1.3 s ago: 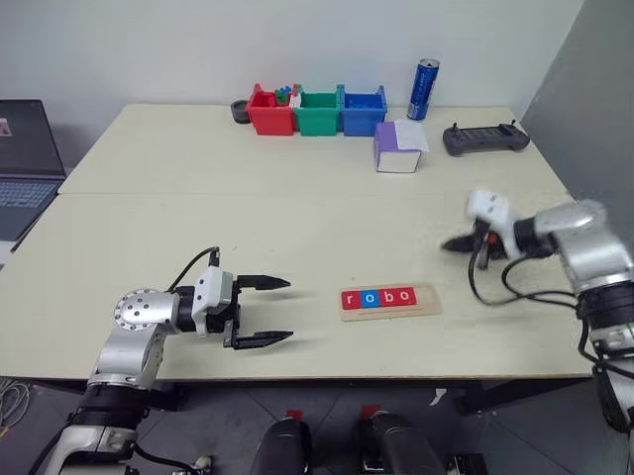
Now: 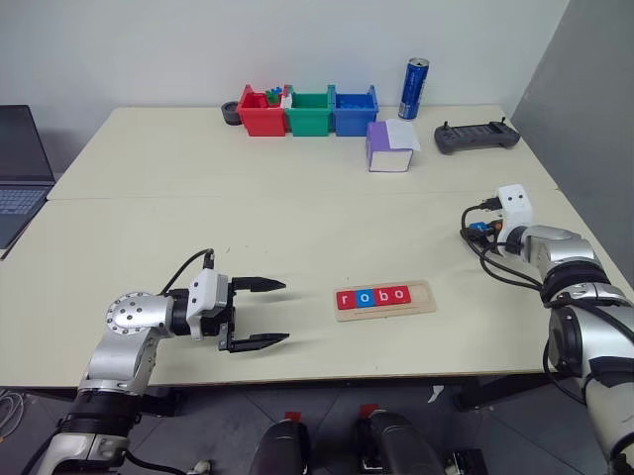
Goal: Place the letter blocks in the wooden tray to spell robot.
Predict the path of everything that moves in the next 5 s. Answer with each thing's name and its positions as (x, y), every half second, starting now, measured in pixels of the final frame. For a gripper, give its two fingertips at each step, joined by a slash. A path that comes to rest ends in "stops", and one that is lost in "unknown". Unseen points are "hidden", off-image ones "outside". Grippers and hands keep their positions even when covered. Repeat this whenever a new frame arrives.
blue letter t block: (478, 230) (480, 255) (483, 286) (475, 290) (479, 293) (480, 293) (455, 283) (439, 287) (430, 293) stops
left gripper: (286, 286)/(289, 334) (292, 282)/(293, 330) (299, 278)/(298, 325) (299, 277)/(298, 324) (293, 280)/(293, 328) stops
right gripper: (479, 226)/(469, 235) (482, 251)/(471, 259) (488, 282)/(475, 290) (515, 249)/(486, 272) (490, 259)/(477, 289) (483, 278)/(474, 302) (455, 272)/(452, 294) (437, 276)/(438, 298) (427, 282)/(430, 303) (424, 283)/(427, 304) (430, 278)/(431, 302)

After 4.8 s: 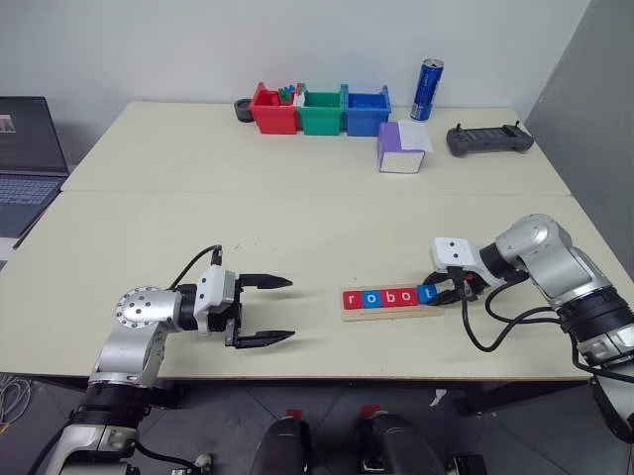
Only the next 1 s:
left gripper: (293, 283)/(295, 332) (286, 270)/(292, 318) (278, 257)/(288, 303)
right gripper: (423, 282)/(426, 304) (455, 266)/(451, 295) (488, 250)/(477, 286)

